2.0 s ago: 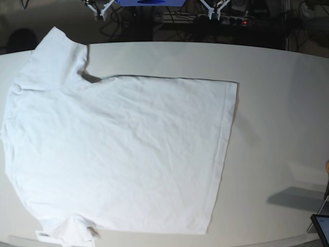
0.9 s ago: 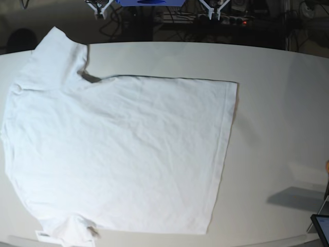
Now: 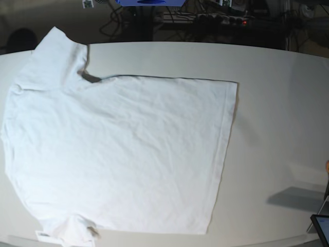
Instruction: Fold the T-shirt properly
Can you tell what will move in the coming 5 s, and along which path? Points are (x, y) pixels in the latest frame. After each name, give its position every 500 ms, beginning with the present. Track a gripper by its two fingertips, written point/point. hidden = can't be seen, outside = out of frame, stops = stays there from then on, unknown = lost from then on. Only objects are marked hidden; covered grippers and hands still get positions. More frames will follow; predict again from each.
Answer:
robot's left gripper: outside (228, 20)/(228, 20) (233, 45)/(232, 45) (232, 62)/(232, 62) (259, 81)/(259, 80) (257, 84)/(257, 84) (257, 85)/(257, 85) (257, 85)/(257, 85) (257, 81)/(257, 81) stops
robot's right gripper: outside (71, 0)/(71, 0) (15, 12)/(15, 12) (17, 31)/(13, 30) (27, 41)/(19, 39) (38, 43)/(22, 38) (46, 39)/(30, 32) (54, 36)/(42, 29) (38, 61)/(21, 54) (34, 69)/(20, 61) (47, 59)/(31, 51)

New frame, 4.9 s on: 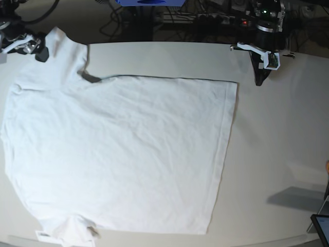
robot's left gripper: (257, 81)/(257, 81) (257, 81)/(257, 81) (252, 80)/(241, 79) (244, 73)/(231, 74) (244, 72)/(233, 74) (240, 84)/(231, 87) (230, 87)/(220, 90) (226, 90)/(225, 91) (223, 82)/(222, 82) (222, 88)/(221, 88) (226, 90)/(225, 91)
robot's right gripper: (47, 59)/(31, 51) (62, 65)/(46, 59) (56, 56)/(54, 56) (55, 55)/(55, 55) (55, 54)/(54, 54) (55, 54)/(54, 53) (55, 54)/(54, 54) (55, 54)/(54, 54) (43, 55)/(43, 55) (27, 74)/(26, 74) (28, 98)/(28, 98)

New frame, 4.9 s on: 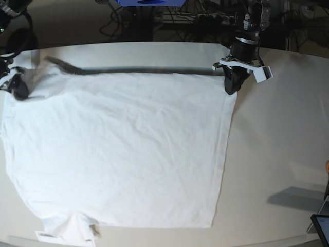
white T-shirt: (113, 149) (113, 156) (113, 161) (113, 163) (113, 165) (113, 167) (113, 168) (112, 169) stops
robot's left gripper: (227, 90)/(226, 90) (226, 101)/(224, 101) (232, 108)/(231, 108) (234, 111)/(233, 112) (234, 118)/(233, 119) (231, 126)/(230, 127) (230, 126)/(229, 127) (232, 133)/(231, 134) (231, 135)/(231, 136) (231, 137)/(230, 137) (231, 140)/(230, 141)
robot's right gripper: (28, 96)/(28, 96) (30, 106)/(30, 106) (27, 110)/(26, 110) (30, 121)/(29, 121) (31, 125)/(31, 125) (31, 127)/(31, 127) (36, 135)/(35, 135) (35, 136)/(35, 136) (34, 139)/(34, 138) (34, 139)/(33, 139) (36, 141)/(35, 141)

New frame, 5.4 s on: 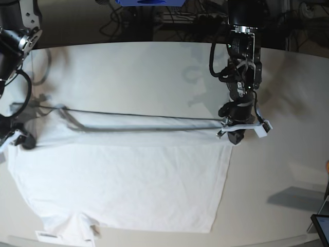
robot's left gripper: (231, 140)/(230, 141) (236, 136)/(231, 141) (239, 152)/(233, 158) (264, 151)/(259, 158) (252, 120)/(243, 124) (252, 116)/(243, 119) (253, 115)/(244, 118) (253, 115)/(244, 118) (253, 113)/(244, 116) stops
robot's right gripper: (35, 145)/(35, 145) (40, 145)/(37, 144) (40, 164)/(32, 161) (21, 145)/(13, 143) (50, 120)/(44, 116) (62, 121)/(57, 116) (62, 119)/(58, 113) (67, 124)/(63, 118) (64, 133)/(64, 132) (69, 153)/(69, 153) (83, 167)/(82, 167)

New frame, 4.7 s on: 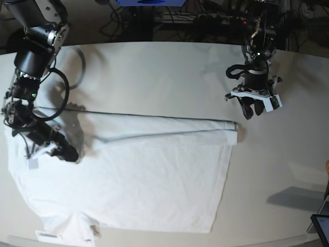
robot's left gripper: (252, 112)/(243, 115) (252, 111)/(243, 115) (244, 120)/(235, 123) (247, 114)/(234, 122) (250, 124)/(237, 133) (234, 131)/(221, 140) (231, 128)/(218, 137) (227, 134)/(224, 136) (229, 132)/(222, 137) (231, 132)/(220, 140) (232, 137)/(221, 144)
robot's right gripper: (78, 159)/(77, 159) (84, 171)/(81, 170) (63, 174)/(54, 170) (59, 142)/(48, 143) (62, 135)/(50, 136) stops

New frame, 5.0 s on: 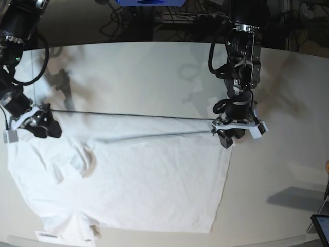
robot's left gripper: (232, 137)/(221, 144) (223, 139)/(223, 140) (225, 151)/(224, 151) (225, 152)/(225, 152) (241, 168)/(228, 177) (228, 145)/(209, 146) (232, 144)/(213, 146) (232, 143)/(213, 145) stops
robot's right gripper: (61, 135)/(50, 136) (61, 135)/(50, 136) (62, 135)/(50, 135) (62, 135)/(50, 135) (49, 137)/(34, 139) (41, 131)/(24, 135) (14, 125)/outside (20, 134)/(5, 132) (25, 133)/(10, 130) (22, 127)/(21, 127) (20, 135)/(19, 135)

